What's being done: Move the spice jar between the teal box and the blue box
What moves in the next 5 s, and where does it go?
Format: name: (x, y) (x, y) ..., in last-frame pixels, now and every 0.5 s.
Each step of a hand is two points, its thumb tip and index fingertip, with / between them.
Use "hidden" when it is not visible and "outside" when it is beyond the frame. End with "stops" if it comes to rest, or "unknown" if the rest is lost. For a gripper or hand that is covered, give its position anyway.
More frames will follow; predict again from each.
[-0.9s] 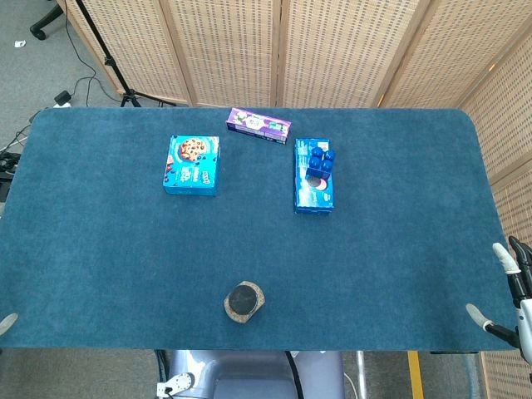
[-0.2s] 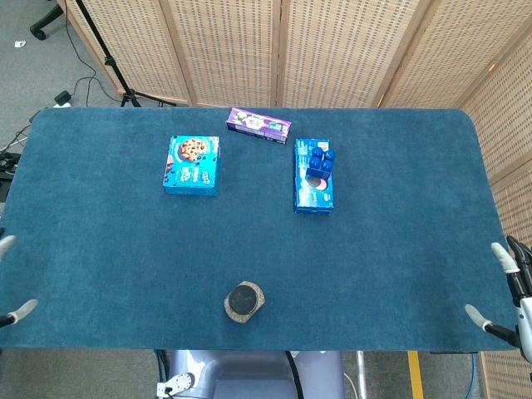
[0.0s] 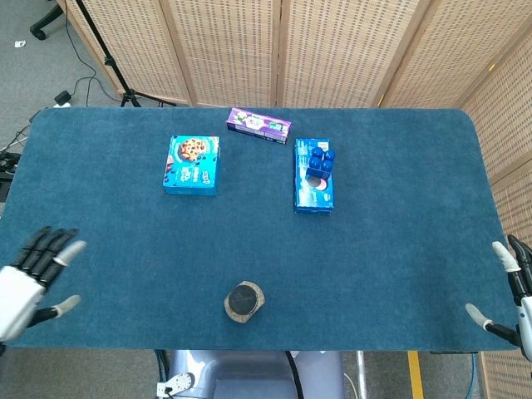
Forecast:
spice jar with black lid: (244, 302) (244, 302) (244, 302) (244, 302) (248, 291) (251, 271) (247, 241) (244, 212) (248, 193) (256, 186) (258, 181)
left robot hand: (77, 298)/(83, 244) (157, 317)/(184, 299) (204, 332)/(232, 337) (228, 330)/(254, 338) (238, 310)/(262, 314) (244, 284)/(265, 284) (242, 254)/(263, 250) (240, 224)/(259, 217) (247, 206)/(265, 199) (257, 202)/(275, 195) (262, 200)/(279, 191)
right robot hand: (468, 306)/(495, 244) (467, 305)/(494, 242) (467, 304)/(494, 241) (467, 302)/(494, 239) (469, 300)/(497, 238) (471, 298)/(500, 236) (473, 294)/(503, 232) (476, 289)/(507, 227) (479, 284)/(511, 222) (482, 283)/(515, 221) (486, 281)/(522, 219)

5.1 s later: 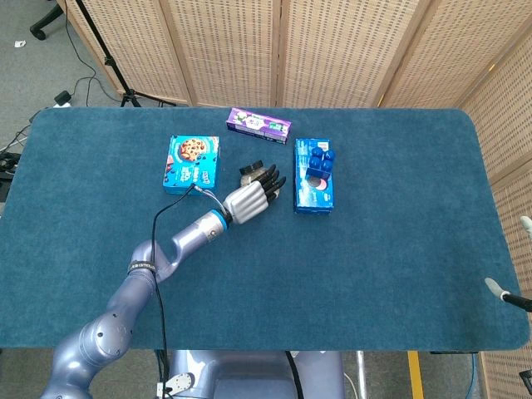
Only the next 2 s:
spice jar with black lid: (258, 180) (252, 172) stops
left robot hand: (263, 199)/(279, 190) (259, 186)/(277, 175) (264, 188)/(288, 171) (189, 208)/(199, 166) (77, 248)/(51, 190)
right robot hand: (487, 280)/(523, 219) (486, 281)/(521, 219) (481, 286)/(516, 223) (481, 293)/(515, 230) (479, 297)/(511, 233)

